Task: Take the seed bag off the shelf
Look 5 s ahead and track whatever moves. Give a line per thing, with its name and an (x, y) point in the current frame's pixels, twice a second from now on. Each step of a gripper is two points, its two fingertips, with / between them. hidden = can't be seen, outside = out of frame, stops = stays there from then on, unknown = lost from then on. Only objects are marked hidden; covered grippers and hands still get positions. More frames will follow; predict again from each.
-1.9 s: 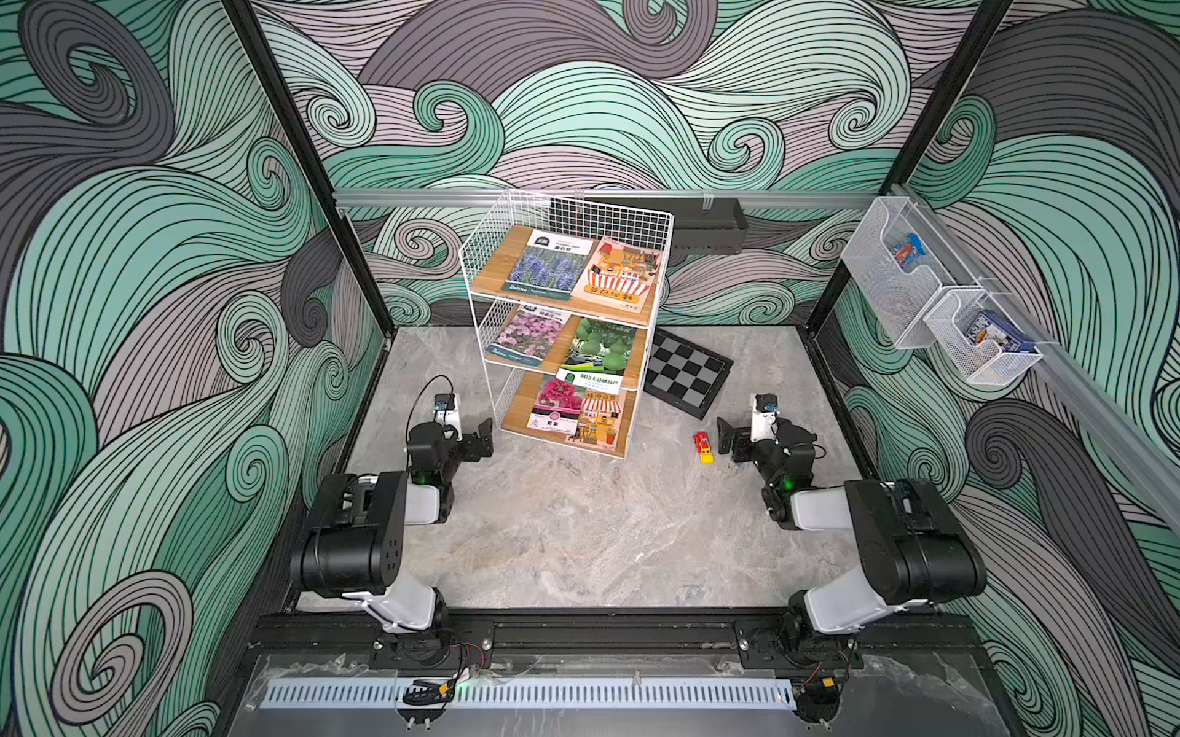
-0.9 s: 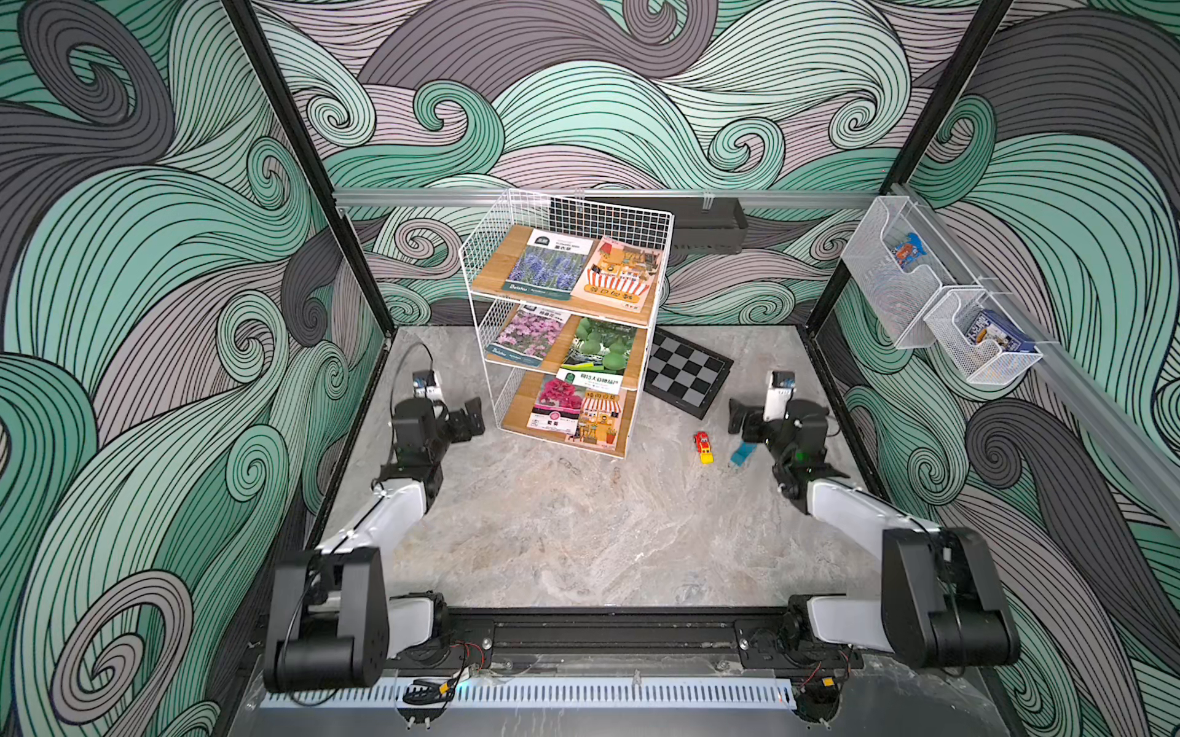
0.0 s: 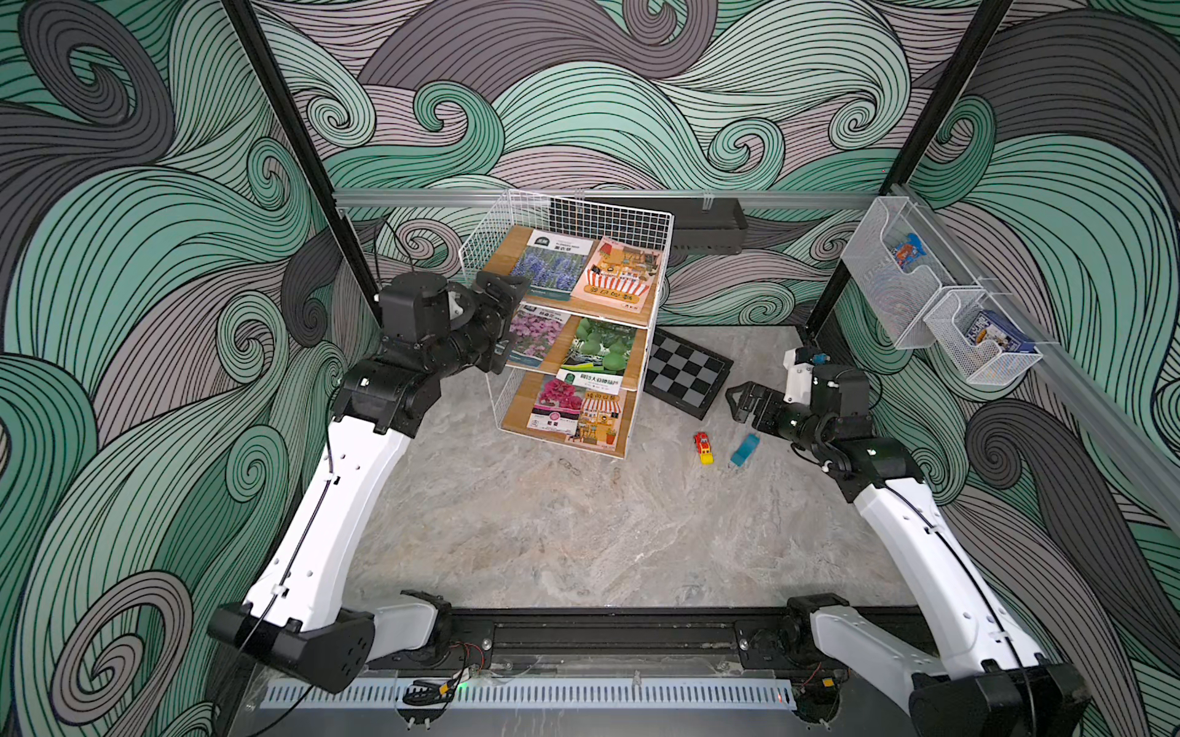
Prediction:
lavender seed bag: (549, 263) (549, 263) (541, 270) (537, 266) (535, 254) (512, 330) (489, 407) (491, 442) (499, 467) (507, 492) (507, 492)
robot's left gripper: (514, 332)/(526, 282) (517, 327)/(529, 276) (513, 328)/(524, 293) (511, 315)/(517, 299) (510, 301)/(511, 300) (483, 294)/(483, 292) (469, 404)/(469, 402) (488, 481)/(489, 479) (470, 529)/(490, 488) (522, 387)/(547, 345) (573, 339)/(599, 293)
robot's right gripper: (730, 391)/(771, 405) (724, 399)/(764, 413) (724, 405)/(763, 420) (725, 413)/(763, 428) (726, 413)/(763, 429) (724, 413)/(761, 429) (722, 414)/(758, 429) (721, 434)/(757, 449) (718, 440)/(754, 454) stops

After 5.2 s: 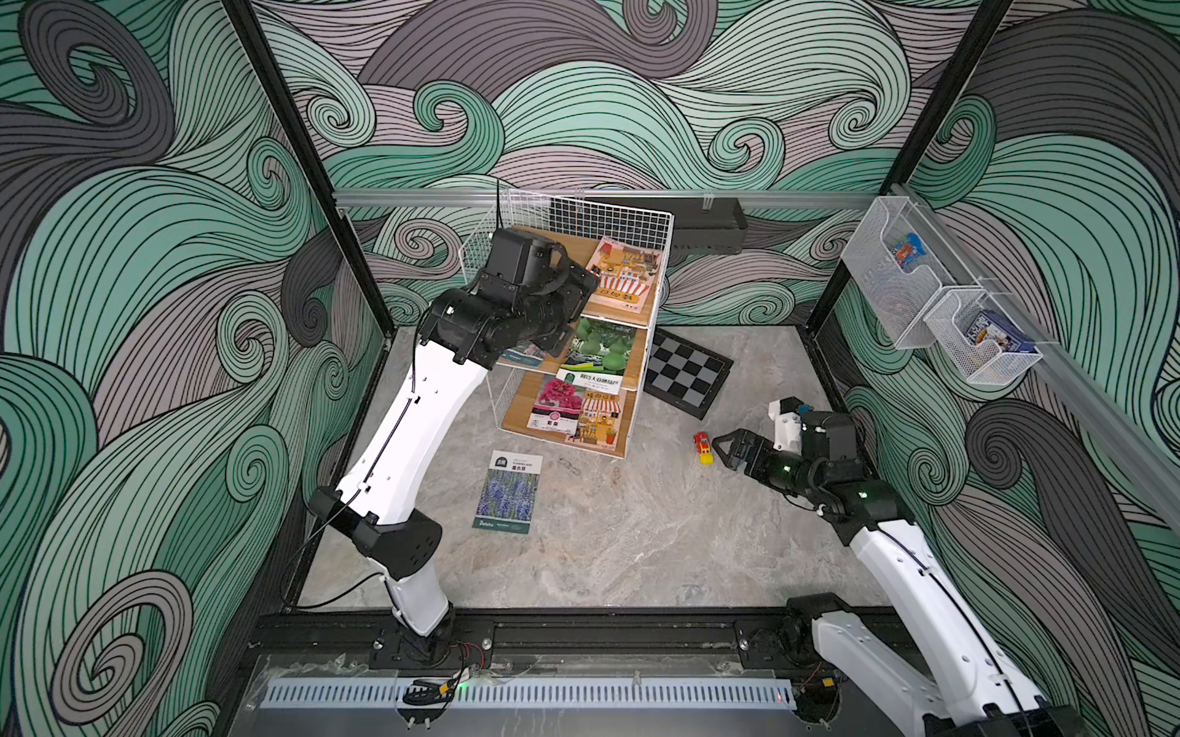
orange striped seed bag: (618, 275) (615, 276) (605, 282) (577, 348) (548, 419) (557, 465) (569, 492) (564, 507) stops
robot's left gripper: (573, 327)/(598, 281) (571, 327)/(591, 292) (569, 314)/(577, 301) (567, 310)/(568, 309) (523, 406)/(524, 404) (537, 468)/(537, 467) (544, 508)/(545, 506) (524, 535)/(549, 496) (514, 416)/(540, 374) (506, 370)/(523, 329) (517, 369)/(528, 339)

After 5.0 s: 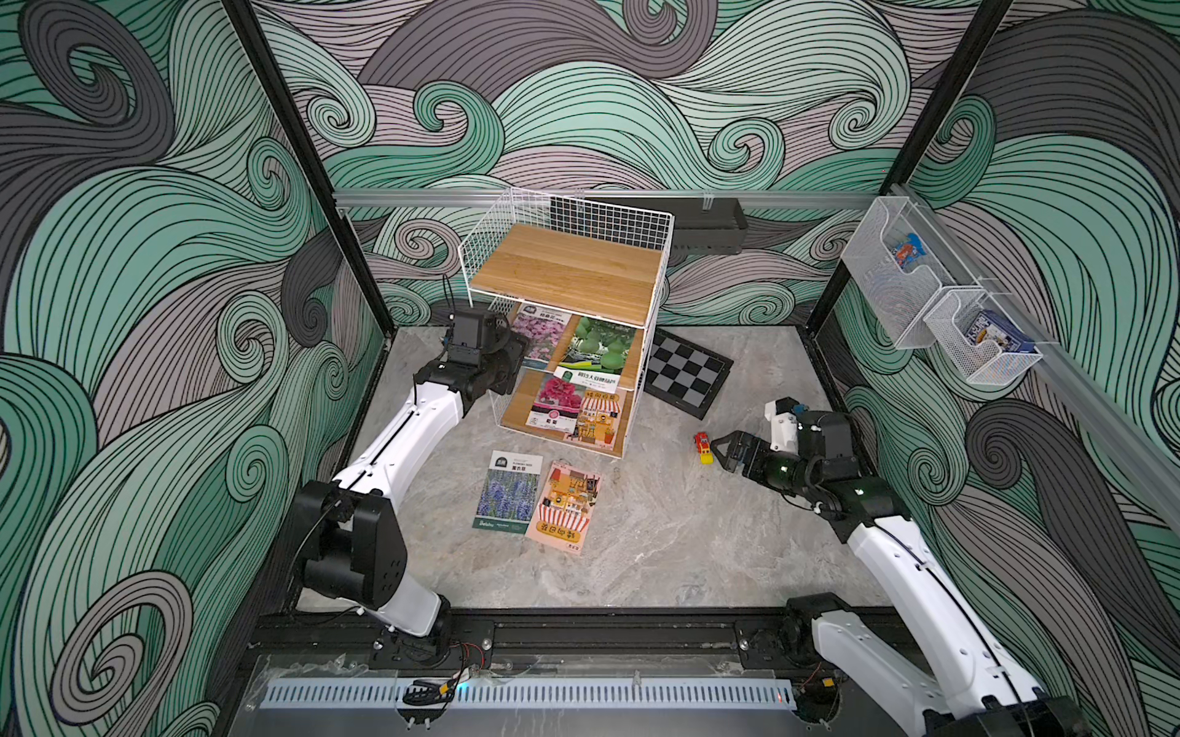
light pink flower seed bag: (535, 335) (529, 354) (524, 380) (550, 468) (616, 498) (636, 501) stops
green seed bag: (597, 354) (597, 354) (597, 354) (597, 354) (597, 354) (597, 354) (597, 354) (597, 354) (597, 349) (587, 356) (571, 372)
robot's left gripper: (517, 370)/(528, 340) (513, 370)/(516, 359) (502, 380)/(503, 378) (531, 487)/(533, 484) (611, 496)/(612, 494) (609, 521)/(629, 491) (571, 487)/(597, 453) (561, 409)/(586, 373) (574, 378)/(585, 359) (567, 385)/(572, 375) (560, 391)/(560, 390)

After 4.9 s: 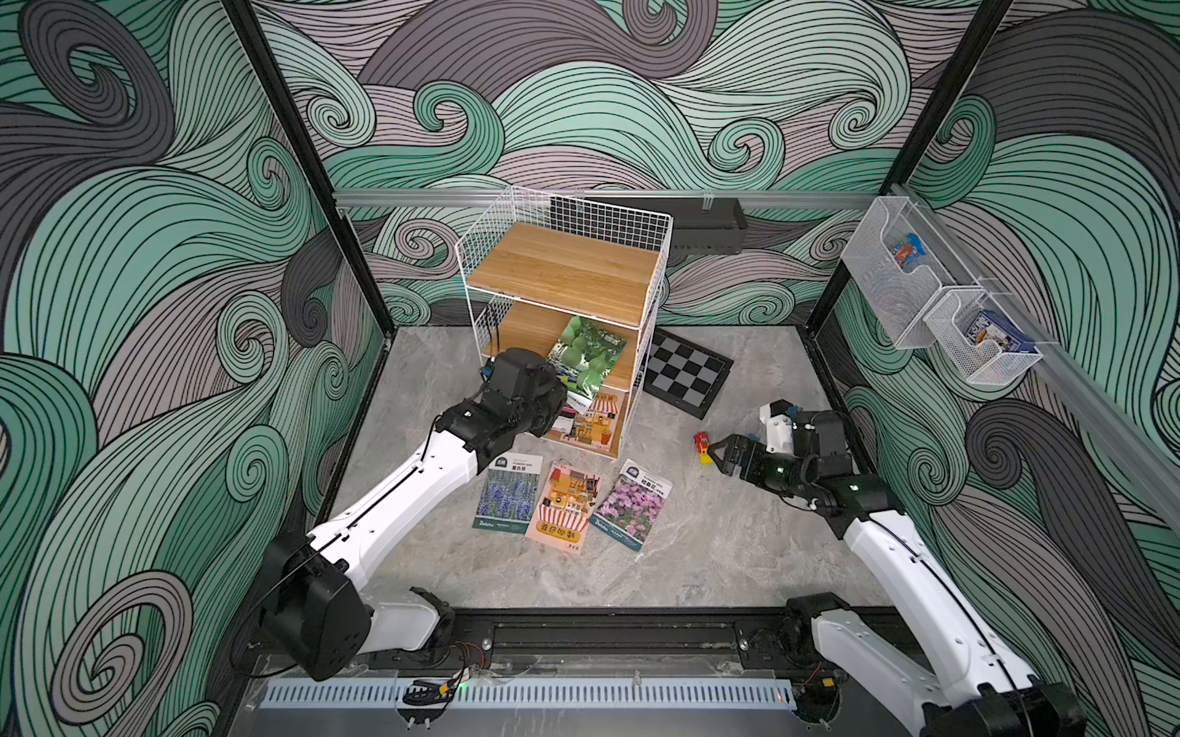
green seed bag: (581, 363) (532, 409) (484, 455) (461, 471) (458, 476) stops
robot's left gripper: (564, 390)/(564, 389) (493, 427)/(494, 425) (460, 475)/(460, 474) (445, 481)/(446, 480) (444, 497)/(461, 466) (508, 472)/(524, 442) (528, 436)/(541, 407) (540, 436)/(553, 408) (545, 429)/(551, 417) (548, 425)/(548, 424) (542, 411)/(543, 410)

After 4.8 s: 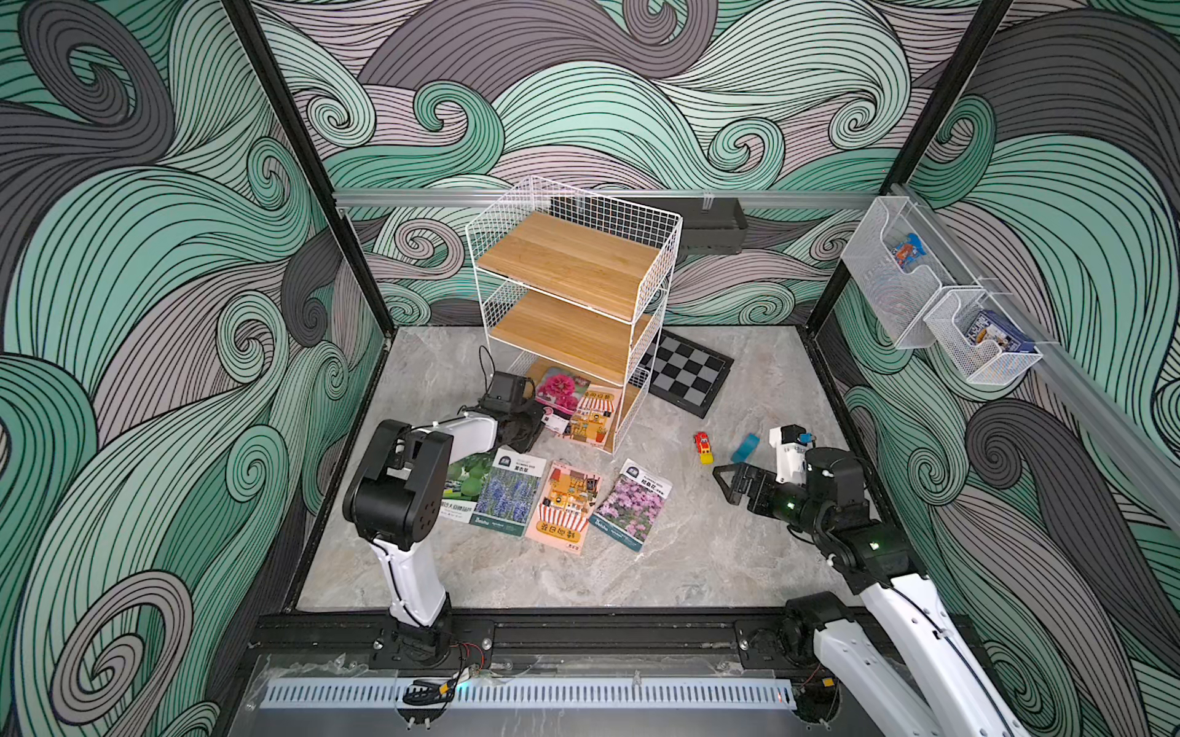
magenta flower seed bag: (559, 398) (559, 393) (562, 391) (575, 400) (575, 400) (576, 399) (575, 395) (573, 397) (568, 398) (557, 399) (517, 389)
robot's left gripper: (543, 426)/(544, 425) (545, 396)/(545, 395) (552, 401)/(552, 400) (570, 426)/(570, 425) (553, 433)/(565, 412) (553, 422)/(569, 400) (550, 420)/(567, 400) (554, 420)/(555, 420) (544, 421)/(545, 420) (536, 398)/(537, 397) (500, 381)/(501, 380)

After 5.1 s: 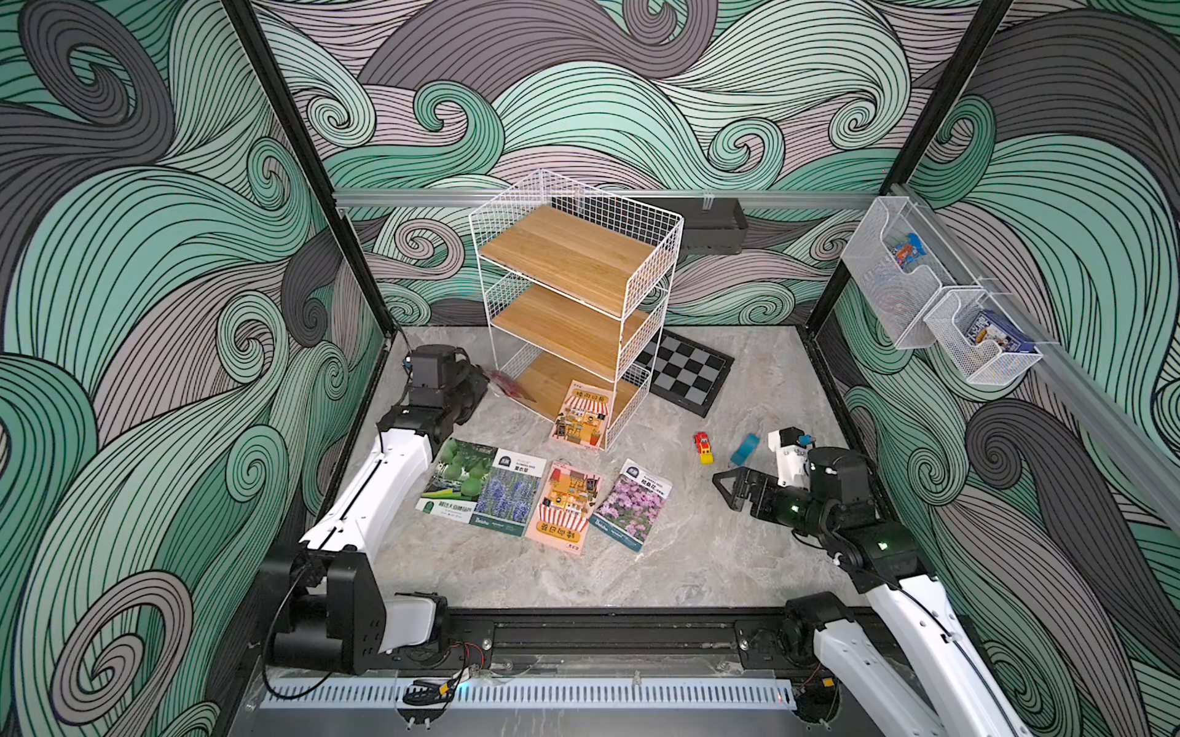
light pink flower seed bag: (631, 505) (631, 505) (631, 505) (631, 505) (631, 505) (631, 505) (631, 505) (631, 505) (640, 507) (667, 514) (667, 514)
magenta flower seed bag: (503, 385) (473, 417) (464, 427) stops
orange striped seed bag: (583, 415) (583, 415) (583, 415) (583, 415) (583, 415) (584, 413) (586, 412) (577, 411) (585, 476) (632, 485) (651, 466)
robot's left gripper: (481, 379)/(481, 378) (408, 406)/(409, 405) (406, 443)/(408, 437) (487, 429)/(504, 401) (546, 448)/(567, 417) (556, 439)/(573, 411) (566, 427)/(567, 426) (560, 409)/(561, 408) (560, 484)/(561, 483) (626, 471)/(627, 470) (620, 473)/(621, 472)

